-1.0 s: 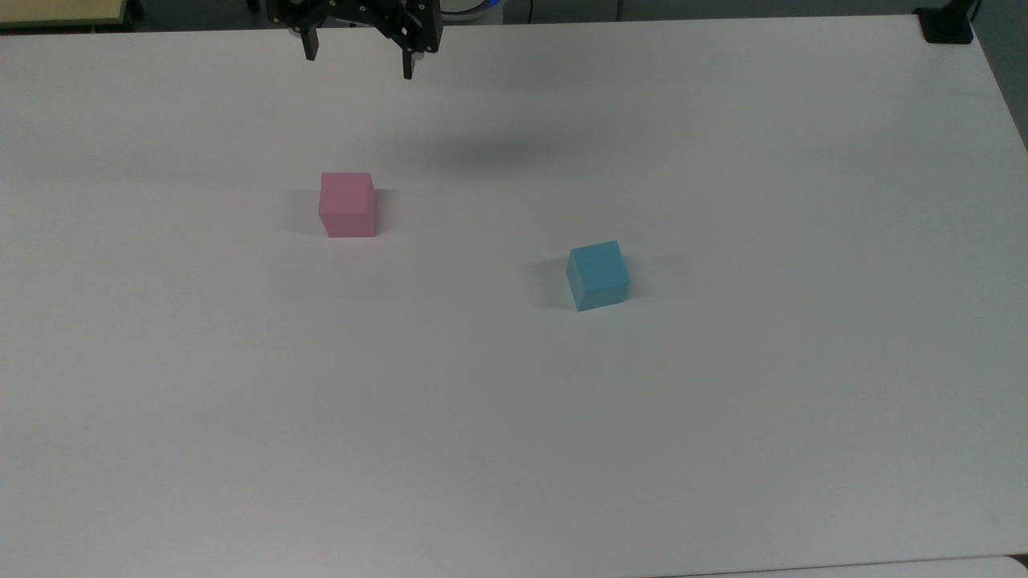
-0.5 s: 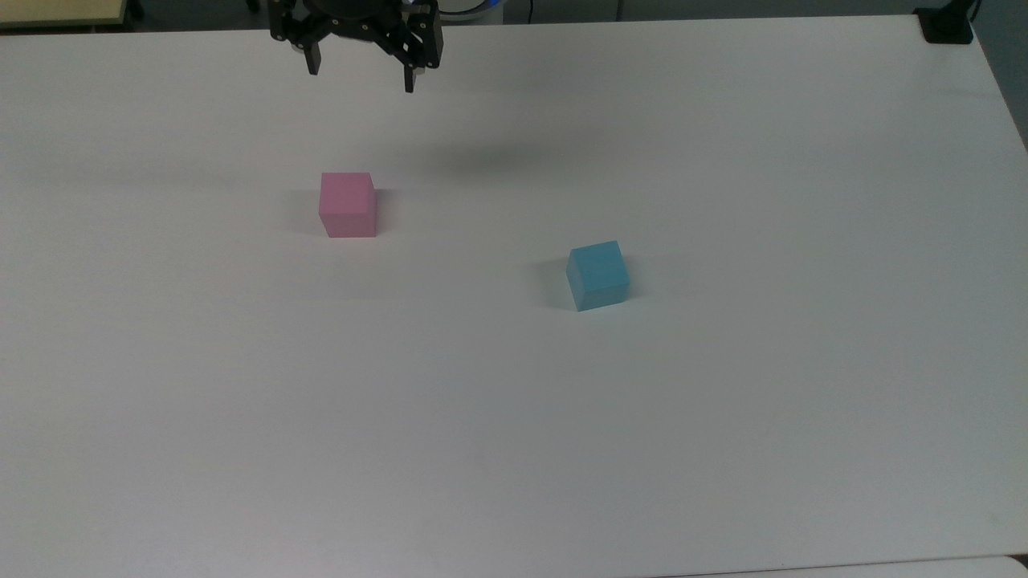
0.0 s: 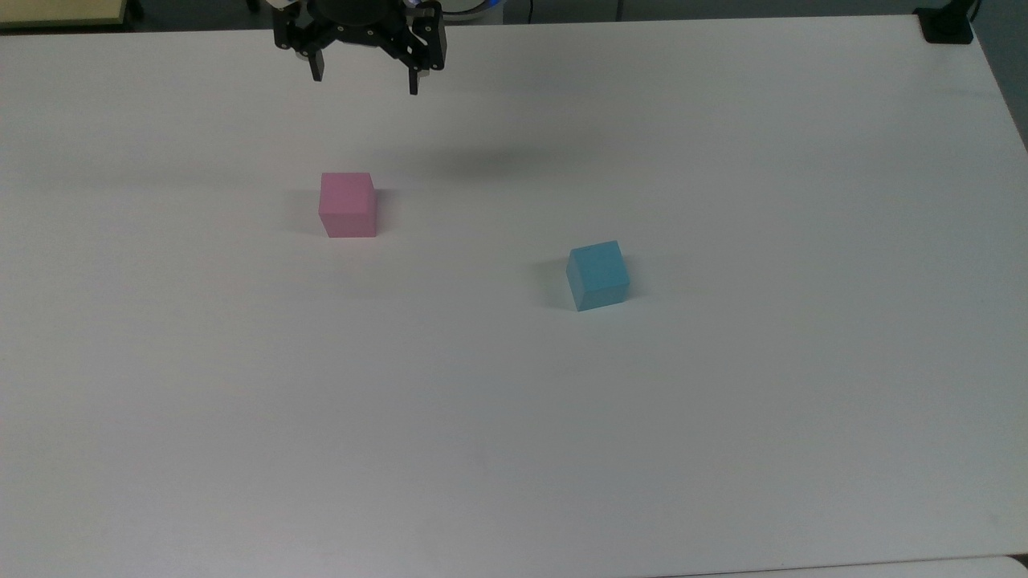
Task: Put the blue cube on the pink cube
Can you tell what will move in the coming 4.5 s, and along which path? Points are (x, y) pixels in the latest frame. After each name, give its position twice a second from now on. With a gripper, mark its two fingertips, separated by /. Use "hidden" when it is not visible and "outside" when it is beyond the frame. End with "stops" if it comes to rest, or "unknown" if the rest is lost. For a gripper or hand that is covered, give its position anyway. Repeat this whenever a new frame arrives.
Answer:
blue cube: (598, 275) (598, 275) (598, 275) (598, 275) (602, 279) (523, 212) (397, 177) (341, 176) stops
gripper: (323, 79)/(411, 89) (451, 162)/(534, 156) (532, 251)/(605, 240) (566, 273)/(634, 261) (576, 286)/(618, 278) (522, 225)/(570, 221) (354, 168)/(403, 168) (311, 188)/(357, 188) (301, 184)/(363, 186) (286, 165)/(364, 171)

